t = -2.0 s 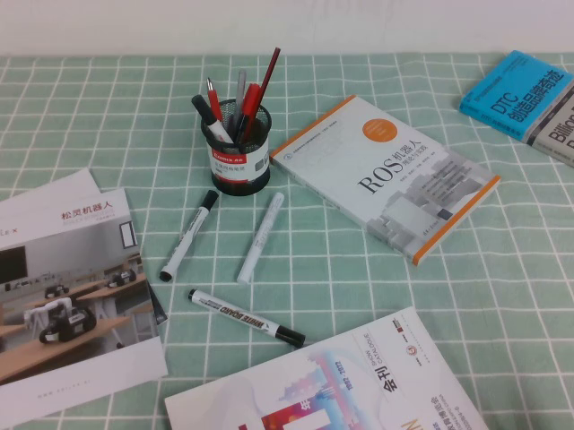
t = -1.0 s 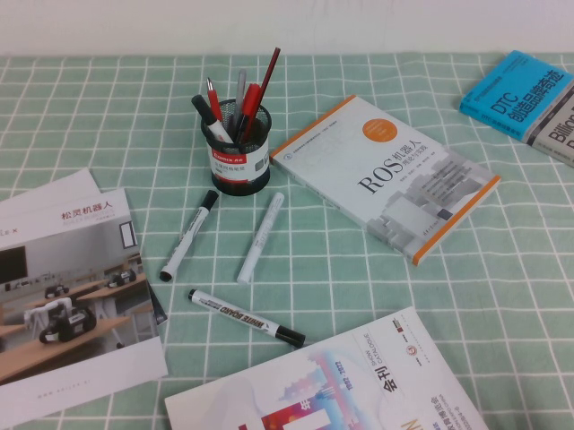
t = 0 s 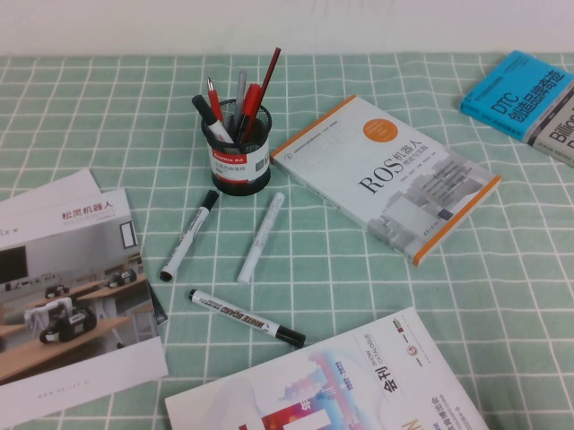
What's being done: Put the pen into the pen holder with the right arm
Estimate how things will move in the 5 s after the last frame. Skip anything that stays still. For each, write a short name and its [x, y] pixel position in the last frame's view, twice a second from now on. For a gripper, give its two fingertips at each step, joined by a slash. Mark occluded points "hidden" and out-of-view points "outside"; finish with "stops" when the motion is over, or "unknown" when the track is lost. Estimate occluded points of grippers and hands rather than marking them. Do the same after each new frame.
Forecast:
white whiteboard marker with black cap: [247, 317] [247, 317] [247, 317] [247, 317] [247, 317] [248, 314] [250, 309] [256, 298] [271, 199] [266, 82] [256, 57]
robot's right gripper: outside outside [501, 290]/[501, 290] [282, 273]/[290, 265] [244, 306]/[257, 281] [231, 329]/[241, 304] [235, 321]/[243, 300] [241, 312]/[245, 302] [262, 170]/[272, 163] [252, 54]/[263, 49] [244, 49]/[255, 46]

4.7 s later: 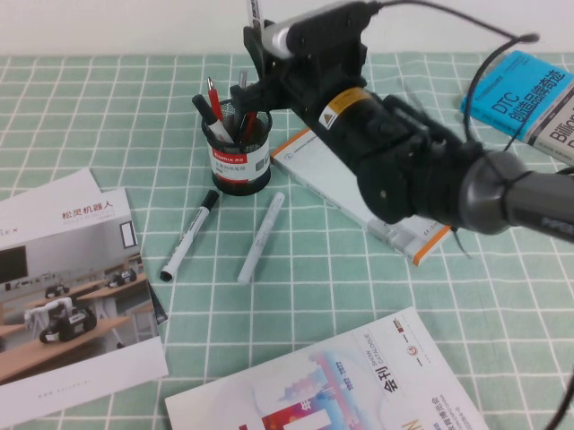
white whiteboard marker with black cap: [258, 47] [255, 64] [251, 82] [252, 108] [257, 131] stops
robot's right gripper: [252, 35]/[263, 31] [240, 54]/[250, 51] [243, 80]/[253, 78] [232, 93]/[263, 84] [266, 67]/[270, 65] [416, 165]/[416, 165] [552, 265]/[552, 265] outside outside outside outside

